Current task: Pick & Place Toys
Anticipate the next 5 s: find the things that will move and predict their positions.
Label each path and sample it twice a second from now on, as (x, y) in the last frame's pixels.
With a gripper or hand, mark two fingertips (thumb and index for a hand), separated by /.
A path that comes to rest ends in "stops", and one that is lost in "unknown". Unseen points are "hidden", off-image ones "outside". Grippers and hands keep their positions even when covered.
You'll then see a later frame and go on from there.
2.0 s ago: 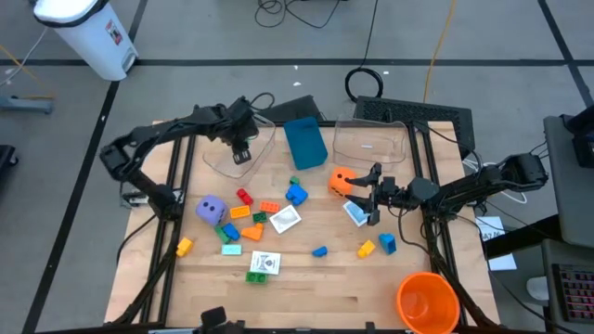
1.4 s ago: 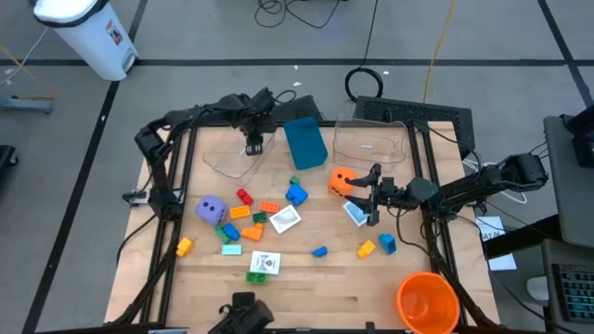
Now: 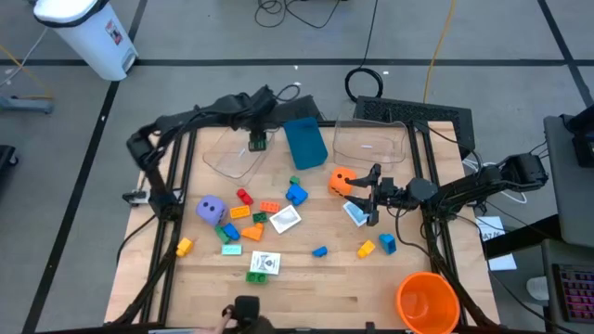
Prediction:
robot's left gripper: (263, 122)/(264, 132) (248, 115)/(251, 126) (257, 168)/(258, 178) (266, 193)/(267, 205) (277, 174)/(280, 186) (279, 164)/(280, 176) stops
robot's right gripper: (344, 196)/(345, 183) (344, 196)/(345, 183) (344, 196)/(345, 183) (343, 192)/(346, 179) (335, 187)/(340, 176) (341, 183)/(347, 173) (333, 178)/(338, 167) (333, 178)/(338, 166) (336, 186)/(345, 165) (339, 189)/(348, 169) (338, 187)/(348, 169)

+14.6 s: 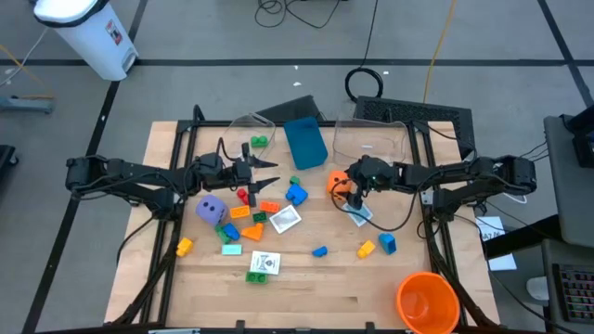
orange foam die: (340, 184) (340, 184) (340, 185) (339, 184) (334, 178) (327, 175) (322, 178) stops
robot's left gripper: (279, 166)/(280, 178) (279, 166)/(280, 178) (279, 166)/(280, 178) (279, 166)/(280, 178) (279, 165)/(280, 178) (279, 166)/(281, 178) (284, 166)/(284, 180) (307, 171)/(306, 193) stops
robot's right gripper: (337, 193)/(344, 174) (337, 194)/(345, 175) (338, 192)/(344, 176) (337, 190)/(343, 174) (335, 185)/(341, 169) (328, 181)/(332, 163) (327, 185)/(329, 165) (326, 192)/(327, 172) stops

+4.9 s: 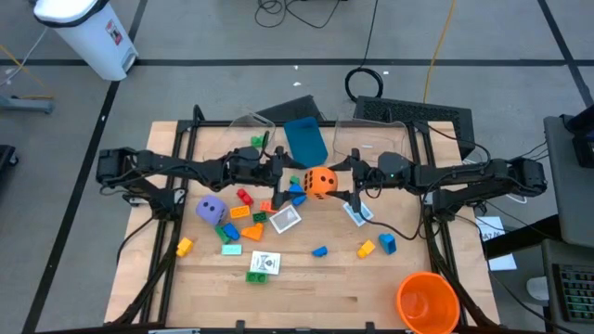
orange foam die: (321, 183) (321, 183) (321, 183) (321, 183) (320, 182) (316, 171) (307, 132) (299, 116) (303, 122) (303, 124) (301, 131)
hand on the left: outside outside outside outside outside outside outside (275, 326)/(263, 312) (290, 314)/(279, 298) stops
robot's left gripper: (307, 168)/(307, 193) (312, 168)/(312, 193) (318, 170)/(317, 195) (317, 170)/(317, 195) (318, 175)/(316, 194) (312, 163)/(311, 184) (298, 114)/(302, 135) (297, 107)/(301, 124) (303, 111)/(306, 128) (302, 113)/(306, 129) (301, 120)/(305, 136)
robot's right gripper: (326, 191)/(327, 171) (326, 191)/(326, 170) (326, 191)/(327, 171) (326, 191)/(326, 170) (326, 192)/(327, 169) (335, 186)/(335, 161) (333, 195)/(334, 173) (323, 200)/(327, 180) (323, 201)/(327, 181) stops

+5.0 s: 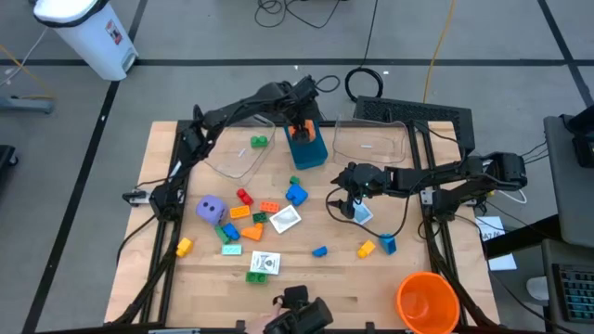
robot's right gripper: (326, 203)/(330, 184) (327, 203)/(331, 184) (327, 203)/(331, 184) (327, 203)/(331, 184) (327, 203)/(331, 184) (327, 203)/(331, 184) (327, 203)/(331, 184) (324, 199)/(328, 179) (324, 150)/(335, 136) (315, 131)/(322, 123) (314, 126)/(317, 123)

